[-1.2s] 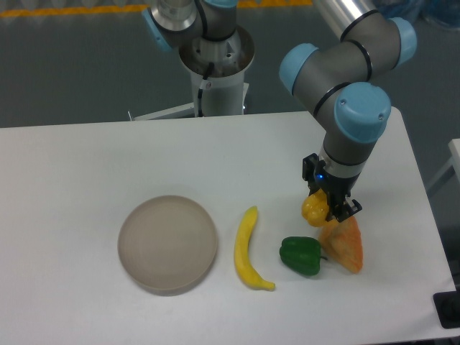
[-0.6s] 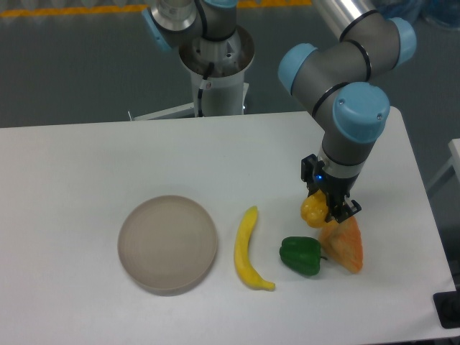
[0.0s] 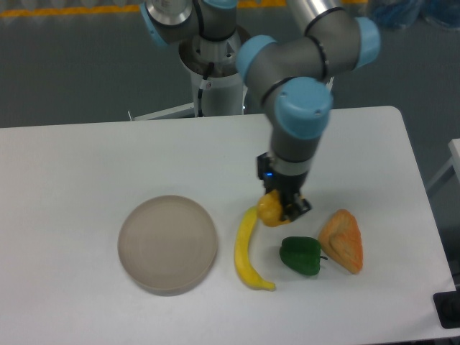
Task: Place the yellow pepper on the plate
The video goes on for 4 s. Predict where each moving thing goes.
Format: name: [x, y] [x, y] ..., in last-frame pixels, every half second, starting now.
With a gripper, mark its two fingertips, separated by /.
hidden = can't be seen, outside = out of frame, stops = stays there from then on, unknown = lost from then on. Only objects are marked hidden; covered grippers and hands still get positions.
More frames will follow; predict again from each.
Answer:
yellow pepper: [277, 208] [220, 218] [176, 227] [173, 231] [170, 236] stops
gripper: [286, 211]/[278, 200] [214, 220]/[208, 210] [174, 231]/[168, 220] [174, 244]/[161, 219] [177, 249]/[159, 217] [225, 232]/[201, 203] [279, 212]/[253, 183] [329, 192]/[303, 163] [332, 197]/[308, 167]

